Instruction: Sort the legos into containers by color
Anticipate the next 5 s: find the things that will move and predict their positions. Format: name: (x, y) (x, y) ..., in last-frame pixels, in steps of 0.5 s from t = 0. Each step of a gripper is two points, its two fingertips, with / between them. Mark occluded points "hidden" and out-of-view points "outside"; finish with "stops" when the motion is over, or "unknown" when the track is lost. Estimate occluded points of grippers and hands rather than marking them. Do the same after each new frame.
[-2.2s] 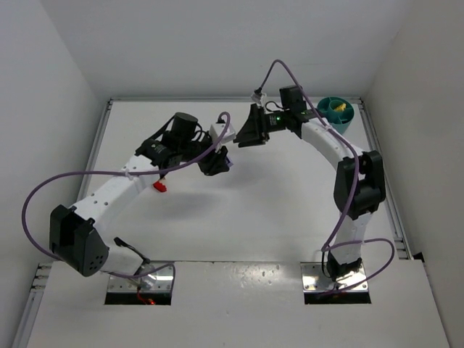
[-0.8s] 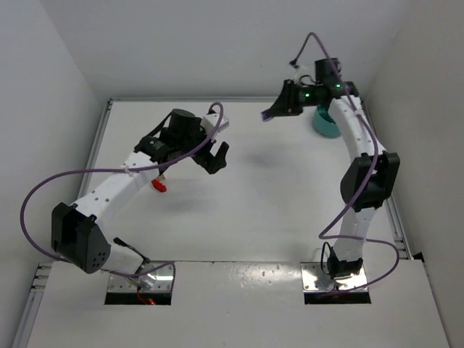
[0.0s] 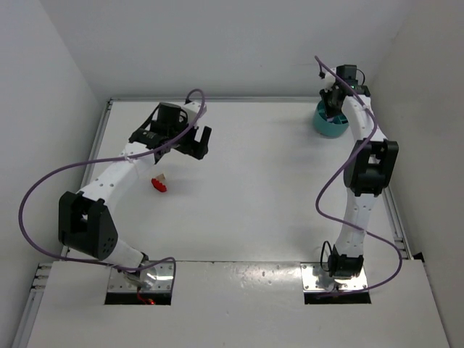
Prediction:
tan lego brick: (161, 178) (161, 178) (161, 178) (161, 178) (161, 178) (161, 178) (161, 181) (166, 174) (183, 161) (199, 165) (204, 167)
robot's left gripper: (186, 140)/(207, 150) (184, 140)/(206, 150) (185, 140)/(206, 150) (173, 137)/(195, 146) (154, 148)/(171, 152) (150, 175)/(164, 180) (155, 178)/(163, 181) (160, 176)/(164, 178) (182, 162)/(185, 163) (200, 168)/(201, 168) (204, 169)/(205, 169)
robot's right gripper: (328, 116)/(332, 115) (333, 112)/(337, 110) (333, 112)/(337, 111) (330, 112)/(339, 109) (313, 115)/(320, 113) (292, 128)/(299, 126) (286, 135)/(292, 133) (282, 141)/(288, 139) (253, 150)/(257, 151) (220, 165)/(222, 167) (210, 163)/(211, 165)

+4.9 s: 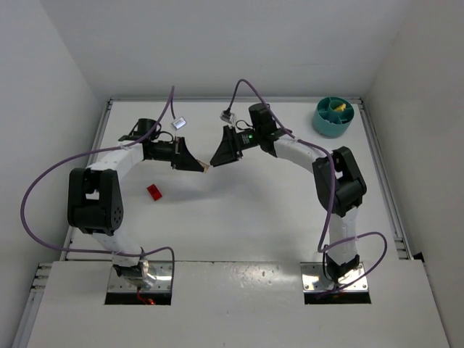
tan lego brick: (204, 167) (204, 167) (204, 167) (217, 162) (288, 128) (353, 98) (358, 96) hidden hidden hidden hidden
robot's left gripper: (204, 169)/(205, 169) (204, 169)/(205, 169) (205, 170)/(205, 170) (204, 170)/(205, 171) (182, 155)/(192, 159) (177, 153)/(193, 159) (179, 156)/(194, 161) (180, 158)/(194, 161) stops
robot's right gripper: (210, 163)/(212, 165) (207, 169)/(209, 170) (206, 169)/(207, 170) (210, 171)/(211, 171) (306, 124)/(310, 122) (364, 100)/(370, 99) (360, 98)/(365, 97) (357, 93)/(362, 92) (349, 99)/(354, 97) (352, 98)/(357, 96) (349, 101)/(354, 100)

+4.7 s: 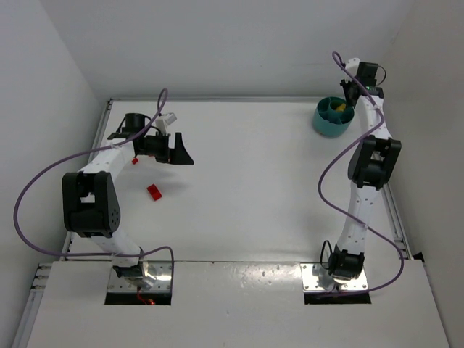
robot's left gripper: (180, 160)/(193, 162) (180, 160)/(193, 162) (180, 160)/(194, 162) (179, 160)/(193, 162) (178, 159)/(192, 161) (178, 158)/(192, 160) (177, 158)/(191, 160) (176, 159)/(190, 160) (176, 158)/(190, 160) (143, 159)/(159, 163) (133, 184)/(147, 185)
robot's right gripper: (351, 100)/(356, 99) (348, 103)/(352, 102) (346, 103)/(355, 100) (348, 95)/(359, 92) (319, 92)/(325, 90) (305, 111)/(317, 110) (305, 130)/(320, 129) (315, 126)/(332, 123) (322, 119)/(338, 116) (284, 123)/(298, 119) (260, 163)/(272, 158)

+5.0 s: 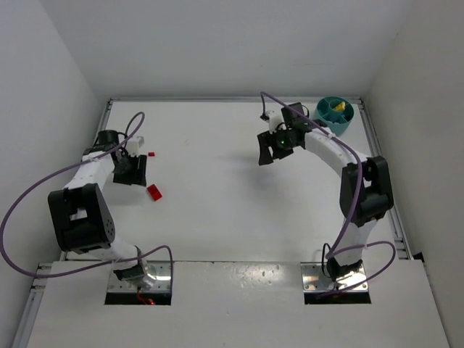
large red lego brick: (154, 192) (154, 192) (156, 194) (157, 194) (157, 196) (157, 197) (157, 197) (167, 194) (198, 178) (220, 176) (231, 167)
robot's left gripper: (133, 184)/(147, 185) (150, 184)/(162, 184) (147, 190)/(160, 189) (146, 191)/(159, 189) (143, 175)/(149, 195) (152, 183)/(146, 198) (159, 189)/(151, 204) (165, 195)/(162, 203) (206, 173)/(206, 182) (225, 174)/(226, 182) (223, 167)/(229, 190)
robot's right gripper: (260, 163)/(272, 158) (258, 162)/(270, 156) (258, 162)/(270, 156) (258, 162)/(270, 156) (258, 162)/(270, 156) (259, 163)/(271, 157) (259, 165)/(272, 159) (252, 171)/(263, 167) (236, 168)/(242, 171) (224, 173)/(228, 176) (228, 172)/(230, 173)

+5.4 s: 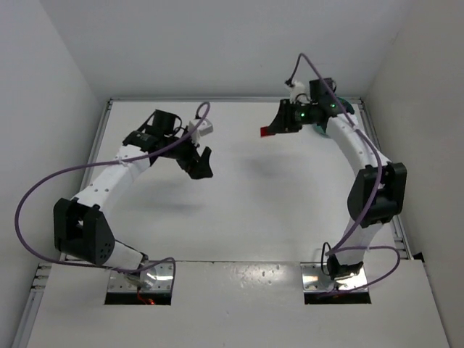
large red lego brick: (268, 131) (314, 103) (320, 105) (323, 102) (323, 104) (322, 105) (322, 107) (322, 108) stops
robot's left gripper: (201, 160)/(213, 175) (150, 121)/(176, 127) (153, 131)/(178, 136) (152, 134)/(177, 138) (156, 132)/(180, 139) (152, 134)/(176, 139) (146, 124)/(170, 127) (147, 127)/(170, 129) (147, 126)/(170, 128) (129, 128)/(146, 128) (129, 154)/(139, 156)
robot's right gripper: (267, 132)/(270, 132) (313, 103)/(317, 102) (319, 106)/(323, 105) (322, 102)/(326, 101) (319, 115)/(323, 114) (321, 104)/(325, 104) (322, 98)/(326, 98) (325, 100)/(329, 100) (317, 101)/(331, 101) (299, 101)/(310, 100) (289, 114)/(299, 113)

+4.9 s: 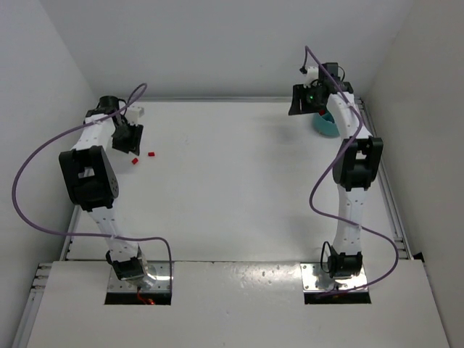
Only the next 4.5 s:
small red lego piece: (135, 161) (135, 161) (134, 162) hidden hidden (233, 130) (234, 132) (236, 134) (239, 137) (239, 138)
robot's left gripper: (129, 152)/(139, 154) (130, 164)/(139, 165) (132, 163)/(139, 164) (140, 161)/(142, 162) (184, 135)/(185, 137) (225, 137)/(226, 139) (237, 136)/(238, 137) (240, 142)/(240, 143) stops
robot's right gripper: (290, 114)/(300, 113) (287, 115)/(297, 114) (286, 115)/(296, 114) (284, 114)/(294, 113) (261, 118)/(267, 120) (245, 120)/(247, 122) (247, 128)/(248, 128) (243, 129)/(243, 129) (242, 134)/(242, 134) (236, 137)/(237, 137)

